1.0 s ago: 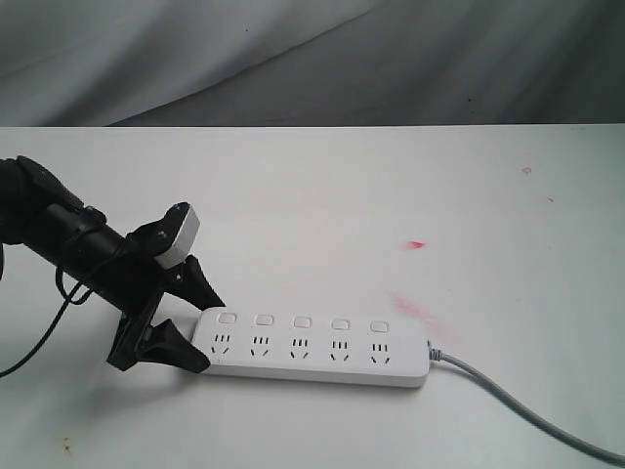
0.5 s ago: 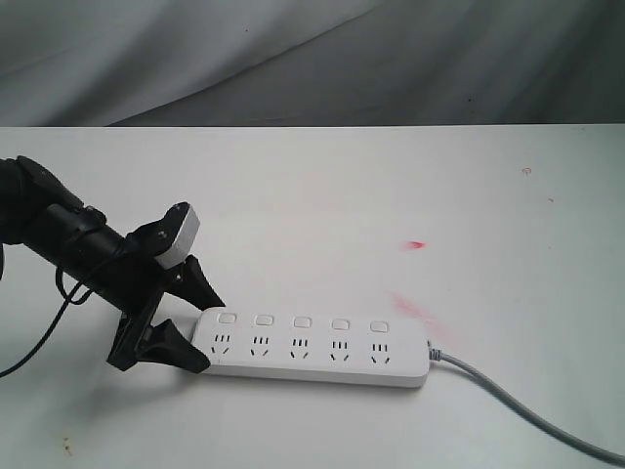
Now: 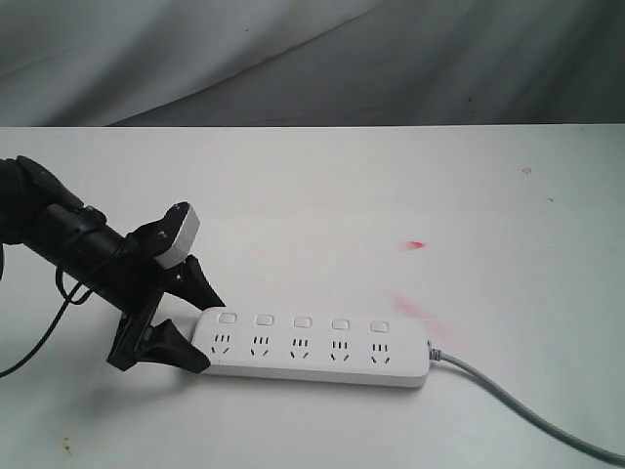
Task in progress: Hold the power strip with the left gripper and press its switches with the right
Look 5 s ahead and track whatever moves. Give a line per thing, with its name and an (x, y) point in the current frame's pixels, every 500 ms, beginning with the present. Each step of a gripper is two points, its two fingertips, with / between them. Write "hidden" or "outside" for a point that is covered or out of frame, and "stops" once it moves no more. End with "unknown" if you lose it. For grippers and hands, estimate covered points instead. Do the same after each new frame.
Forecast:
robot's left gripper: (209, 300)/(200, 347) (209, 300)/(200, 347) (207, 289)/(199, 344) (187, 212)/(186, 240) (151, 54)/(151, 54) outside outside outside outside outside outside

